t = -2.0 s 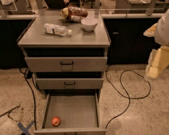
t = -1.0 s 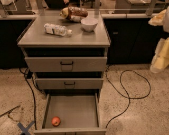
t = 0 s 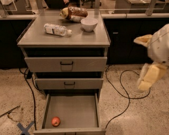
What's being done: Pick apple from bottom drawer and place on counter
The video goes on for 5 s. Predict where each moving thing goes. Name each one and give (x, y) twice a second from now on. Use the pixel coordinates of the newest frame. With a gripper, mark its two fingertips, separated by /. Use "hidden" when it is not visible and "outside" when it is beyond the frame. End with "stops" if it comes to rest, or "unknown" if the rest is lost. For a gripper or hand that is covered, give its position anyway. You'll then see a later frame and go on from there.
robot gripper: (134, 41)/(139, 91) (119, 63)/(123, 110) (112, 72)/(115, 117) (109, 77)/(112, 120) (111, 85)/(112, 125) (109, 92)/(110, 128) (104, 97)/(104, 132) (99, 100)/(99, 132) (93, 103)/(95, 133) (88, 102)/(90, 132) (88, 103)/(90, 132)

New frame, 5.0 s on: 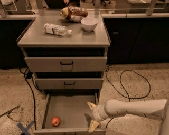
robot gripper: (88, 103)/(90, 132) (86, 104)/(88, 132) (82, 107)/(84, 133) (76, 105)/(78, 130) (69, 104)/(73, 128) (65, 103)/(70, 126) (60, 104)/(65, 127) (60, 104)/(65, 127) (59, 105)/(65, 127) (54, 107)/(60, 128) (50, 107)/(57, 127)

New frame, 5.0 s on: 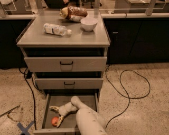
red apple: (56, 121) (55, 121) (55, 121) (55, 120) (54, 116) stops
robot gripper: (50, 107)/(57, 127) (51, 105)/(58, 125) (50, 106)/(57, 126) (50, 108)/(56, 125) (50, 113)/(52, 122) (49, 112)/(53, 123) (50, 107)/(57, 128) (50, 108)/(56, 127) (49, 111)/(54, 124) (49, 114)/(52, 123) (49, 114)/(52, 123)

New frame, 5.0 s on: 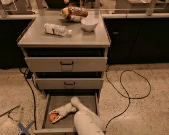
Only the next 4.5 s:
red apple: (54, 117) (53, 117) (53, 115) (52, 113) (53, 113) (56, 113) (60, 110) (61, 110) (59, 111) (55, 112)
robot gripper: (49, 114)/(52, 123) (49, 114)/(51, 122) (48, 112)/(51, 120) (46, 113)/(48, 116) (46, 113)/(47, 115) (46, 114)/(47, 115) (46, 114)/(47, 115) (44, 107)/(50, 120) (45, 102)/(54, 123) (45, 103)/(54, 124)

